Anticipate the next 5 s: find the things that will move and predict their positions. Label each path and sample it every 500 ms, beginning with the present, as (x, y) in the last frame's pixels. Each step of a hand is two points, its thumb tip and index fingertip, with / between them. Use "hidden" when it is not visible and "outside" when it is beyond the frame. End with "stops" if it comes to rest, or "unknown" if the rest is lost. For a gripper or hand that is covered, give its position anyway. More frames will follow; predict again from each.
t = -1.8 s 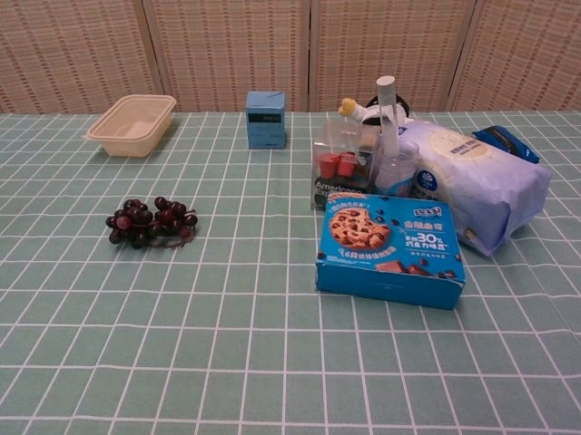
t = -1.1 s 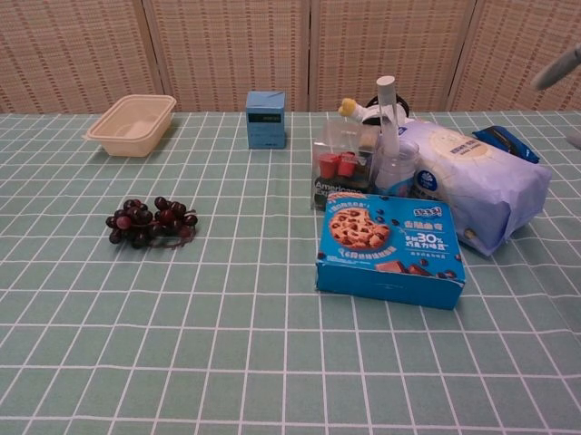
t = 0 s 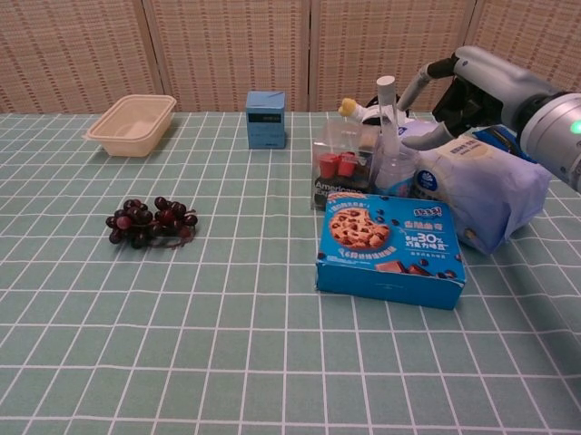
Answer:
clear test tube with white stopper: (389, 136) (389, 136) (397, 138) (407, 136) (421, 109) (425, 74) (414, 76) (400, 87) (393, 92) (399, 89) (401, 93)
right robot hand: (403, 141)/(399, 108) (385, 140)/(387, 113) (382, 140)/(391, 124) (385, 134)/(399, 128) (395, 106)/(411, 101) (396, 65)/(416, 59) (382, 61)/(405, 55) (363, 74)/(388, 69) (353, 82)/(379, 79) (360, 77)/(386, 75) (363, 81)/(389, 79)

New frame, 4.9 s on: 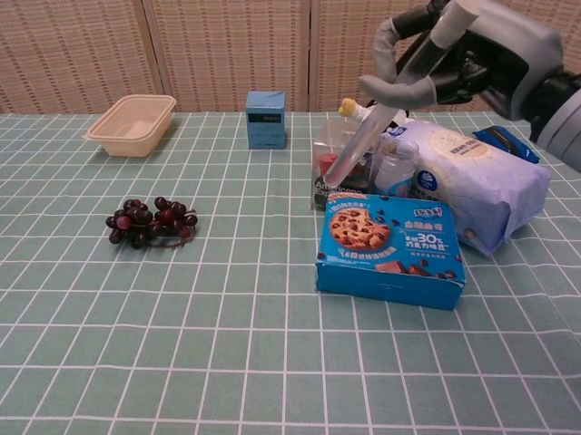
clear test tube with white stopper: (399, 93) (411, 93) (411, 105) (408, 90) (416, 106) (425, 43) (453, 53) (443, 77) (436, 104) (425, 119) (414, 137)
right robot hand: (360, 82)/(386, 80) (377, 80)/(401, 77) (371, 99)/(397, 95) (373, 70)/(399, 68) (377, 99)/(402, 96) (403, 20)/(428, 14) (434, 31)/(457, 24) (418, 61)/(438, 56) (410, 92)/(430, 89) (402, 110)/(418, 99) (412, 120)/(412, 75)

